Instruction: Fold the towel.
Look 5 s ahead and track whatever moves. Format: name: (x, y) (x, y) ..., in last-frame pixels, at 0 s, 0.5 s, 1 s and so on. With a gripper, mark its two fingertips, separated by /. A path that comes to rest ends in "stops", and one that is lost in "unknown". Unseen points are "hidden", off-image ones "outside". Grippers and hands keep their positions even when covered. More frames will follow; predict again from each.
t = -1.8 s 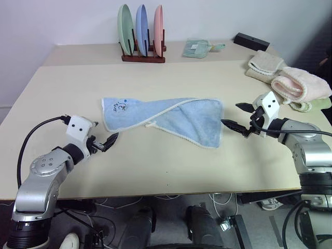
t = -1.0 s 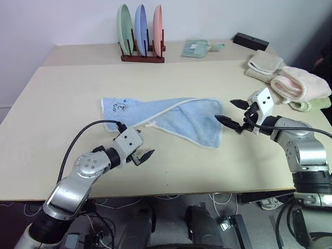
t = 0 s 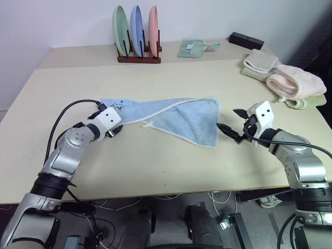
light blue towel: (167, 118) (162, 119) (158, 119) (155, 102) (152, 80) (149, 58) (151, 91) (156, 126) stops
left gripper: (112, 117)/(123, 125) (104, 124)/(111, 128) (96, 131)/(99, 132) (88, 106)/(90, 107) (78, 73)/(80, 75) (68, 40)/(70, 42) (74, 101)/(75, 103) (83, 128)/(84, 130) (89, 121)/(90, 123) (67, 113)/(81, 118) (100, 117)/(114, 126)
right gripper: (232, 110)/(216, 123) (222, 98)/(209, 115) (211, 86)/(202, 106) (214, 64)/(209, 79) (225, 35)/(222, 45) (235, 7)/(234, 10) (238, 77)/(238, 80) (230, 118)/(229, 121) (219, 110)/(217, 113) (234, 91)/(227, 103) (226, 102)/(221, 111)

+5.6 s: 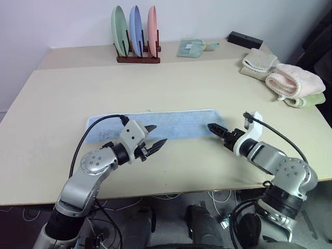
light blue towel: (155, 127) (172, 125) (193, 123) (182, 127) (181, 127) (181, 127) (181, 127) (168, 127) (155, 126) (156, 125) (164, 127)
left gripper: (157, 126)/(168, 139) (156, 125)/(167, 137) (155, 123)/(166, 135) (153, 122)/(164, 134) (149, 126)/(161, 136) (137, 140)/(150, 147) (130, 149)/(148, 143) (116, 134)/(127, 131) (102, 120)/(107, 119) (129, 102)/(130, 103) (176, 120)/(177, 122)
right gripper: (209, 124)/(208, 126) (225, 112)/(225, 115) (244, 100)/(244, 103) (203, 121)/(201, 127) (204, 113)/(203, 117) (196, 125)/(196, 127) (187, 105)/(178, 122) (187, 109)/(178, 127) (186, 113)/(178, 132) (186, 115)/(178, 134) (193, 115)/(184, 133)

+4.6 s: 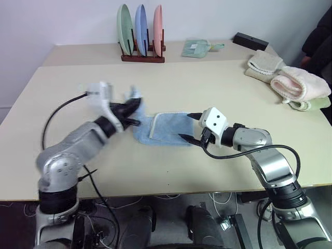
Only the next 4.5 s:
light blue towel: (158, 125) (166, 128) (164, 129) (164, 130) (164, 130) (164, 130) (185, 112) (239, 105) (260, 122) (273, 132)
left gripper: (140, 98)/(141, 100) (185, 125)/(186, 127) (148, 101)/(156, 103) (155, 125)/(157, 126) (134, 125)/(136, 127) (129, 127)/(131, 128) (134, 126)/(136, 128) (141, 123)/(142, 125) (145, 121)/(146, 122) (139, 116)/(140, 118)
right gripper: (186, 115)/(178, 134) (195, 115)/(186, 133) (198, 110)/(195, 116) (178, 127)/(177, 130) (195, 123)/(182, 131) (180, 128)/(178, 132) (198, 109)/(199, 112) (261, 96)/(258, 99) (297, 101)/(288, 103) (297, 102)/(282, 103)

